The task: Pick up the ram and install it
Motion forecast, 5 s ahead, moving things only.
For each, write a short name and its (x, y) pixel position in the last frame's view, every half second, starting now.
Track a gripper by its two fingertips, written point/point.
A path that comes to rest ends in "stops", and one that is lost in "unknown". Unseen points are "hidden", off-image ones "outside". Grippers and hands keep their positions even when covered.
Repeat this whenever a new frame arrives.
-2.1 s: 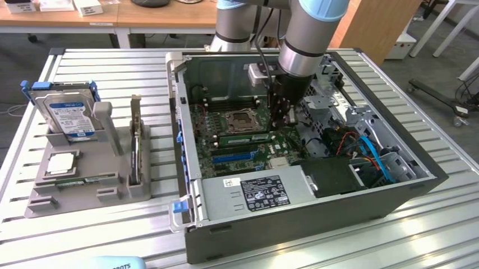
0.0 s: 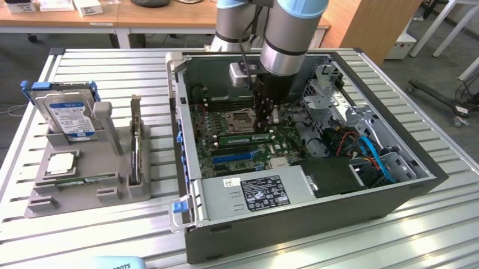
gripper: (256, 130)/(256, 130) (248, 131)/(248, 131) (241, 132)/(241, 132) (237, 132)/(237, 132) stops

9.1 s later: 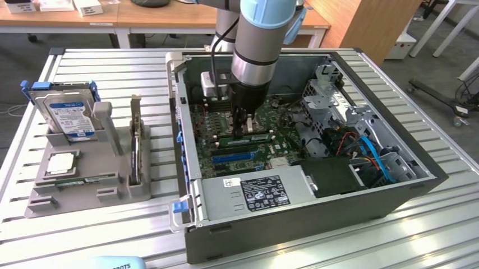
gripper: (236, 138)/(236, 138) (236, 138)/(236, 138) (236, 138)/(236, 138) (236, 138)/(236, 138) (236, 138)/(236, 138) (237, 135)/(237, 135) (237, 132)/(237, 132) (238, 128)/(238, 129) stops

